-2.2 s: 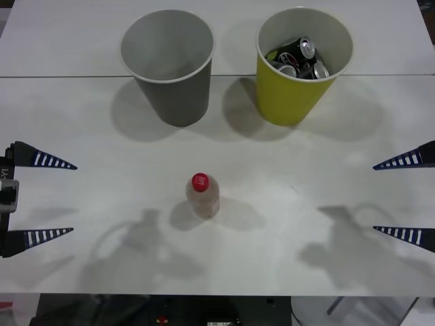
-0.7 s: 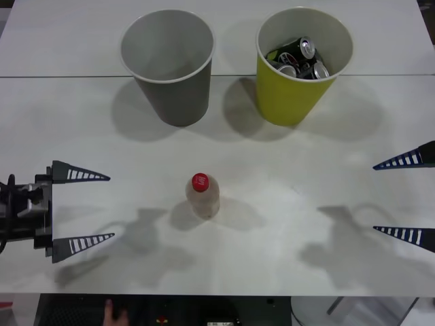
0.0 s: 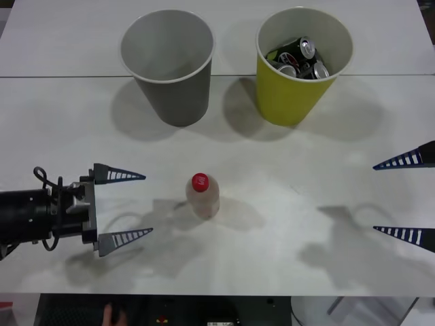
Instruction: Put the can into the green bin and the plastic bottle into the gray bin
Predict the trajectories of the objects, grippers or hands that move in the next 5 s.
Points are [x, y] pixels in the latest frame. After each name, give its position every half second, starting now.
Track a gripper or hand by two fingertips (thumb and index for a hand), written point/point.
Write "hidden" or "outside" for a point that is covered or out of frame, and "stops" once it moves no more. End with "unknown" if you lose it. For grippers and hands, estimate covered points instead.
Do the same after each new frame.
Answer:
plastic bottle with red cap: [203, 196] [203, 196] [203, 196] [203, 196] [207, 196] [211, 191] [198, 171] [182, 153] [153, 147] [119, 143] [92, 105]
hand on the left: outside outside outside outside outside outside outside outside [41, 306]/[43, 299] [42, 294]/[45, 285] outside
hand on the right: [103, 325]/[109, 305] outside outside outside outside outside outside outside [103, 312]/[116, 298] [107, 295]/[124, 285] outside
robot's left gripper: [150, 228]/[143, 181] [175, 224]/[168, 178] [200, 220]/[189, 176] [217, 214]/[206, 170] [232, 215]/[221, 170] [229, 200]/[225, 187] [227, 189]/[224, 179] [194, 153]/[190, 145] [167, 151]/[164, 142] [135, 152]/[132, 142] [111, 115]/[108, 106]

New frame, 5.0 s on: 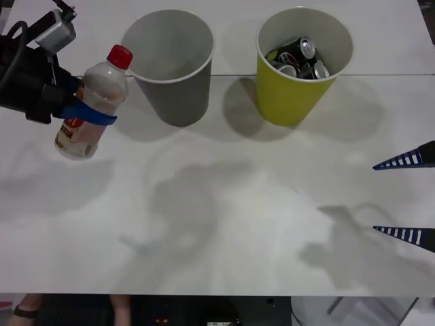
plastic bottle with red cap: [92, 105] [97, 56] [116, 27] [140, 12] [166, 20] [180, 66] [167, 66] [169, 65] [169, 67] [169, 68] [171, 69]
hand on the right: outside outside outside outside [117, 319]/[129, 299] [95, 324]/[116, 300] [95, 321]/[115, 299] [97, 320]/[114, 298] [98, 310]/[115, 295] [99, 302]/[116, 291] [99, 303]/[116, 291]
robot's left gripper: [111, 115]/[108, 106] [115, 64]/[110, 56] [133, 27]/[126, 22] [154, 9]/[146, 4] [178, 7]/[170, 2] [190, 18]/outside [157, 22]/outside [117, 41]/[99, 11] [89, 76]/[77, 38] [75, 120]/[70, 73] [59, 165]/[60, 111]

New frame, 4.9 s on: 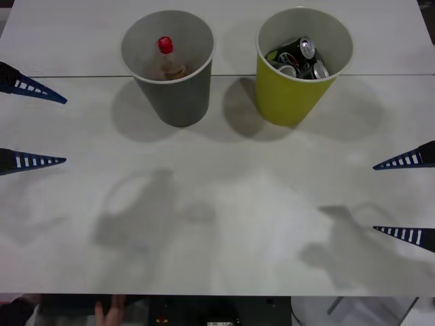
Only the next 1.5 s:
robot's left gripper: [62, 154]/[62, 100] [61, 196]/[63, 140] [61, 220]/[68, 164] [63, 227]/[71, 171]

